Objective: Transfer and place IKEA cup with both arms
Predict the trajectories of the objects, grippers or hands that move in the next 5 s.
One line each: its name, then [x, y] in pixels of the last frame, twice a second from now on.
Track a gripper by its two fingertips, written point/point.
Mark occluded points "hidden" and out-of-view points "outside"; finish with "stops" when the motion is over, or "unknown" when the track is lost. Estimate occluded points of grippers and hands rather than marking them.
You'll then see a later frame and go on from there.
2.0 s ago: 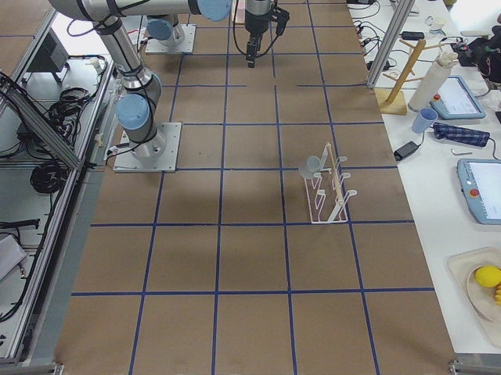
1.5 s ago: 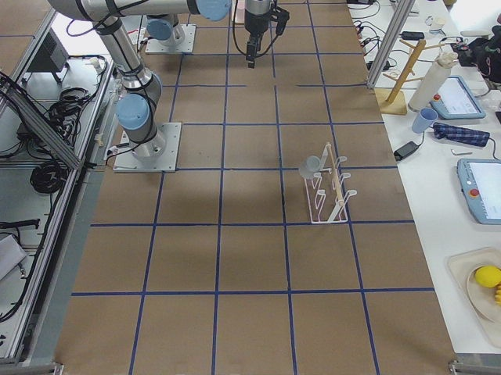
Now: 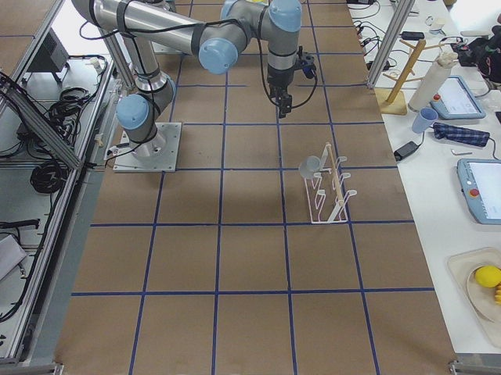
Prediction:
robot's right gripper: [274, 98]/[282, 117] [278, 125]/[294, 142] [289, 145]/[307, 160] [296, 152]/[314, 167] [299, 156]/[317, 171] [300, 154]/[318, 169] [303, 157]/[320, 171] [303, 158]/[320, 172] [302, 159]/[319, 173] [304, 161]/[317, 172] [305, 161]/[318, 172]

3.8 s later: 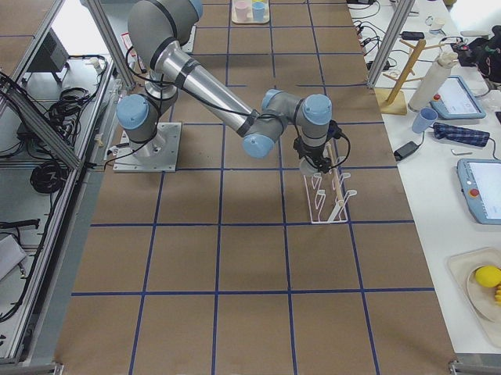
pale grey IKEA cup: [310, 165] [310, 165] [311, 164] [311, 163] [312, 161] [313, 159] [313, 157] [309, 145] [303, 129] [297, 113] hidden
robot's right gripper: [302, 158]/[319, 173] [304, 161]/[317, 172] [305, 161]/[318, 172] [306, 160]/[319, 171] [308, 159]/[321, 170] [311, 157]/[325, 168] [307, 152]/[319, 164] [303, 145]/[316, 157] [298, 139]/[311, 151] [289, 113]/[302, 125] [289, 57]/[296, 73]

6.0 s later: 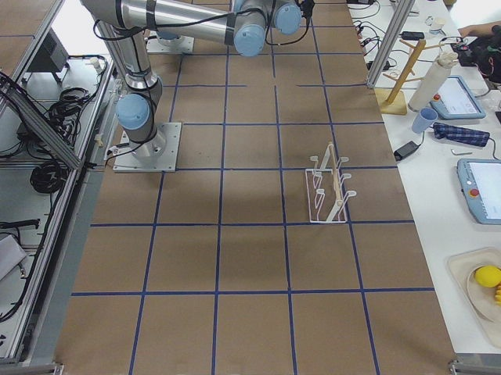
robot's right gripper: outside/[281, 7] outside/[279, 5] outside/[278, 3] outside/[277, 2] outside/[277, 1] outside outside/[278, 3] outside/[288, 19] [283, 22]/[278, 48] [268, 46]/[262, 68] [255, 50]/[249, 66]

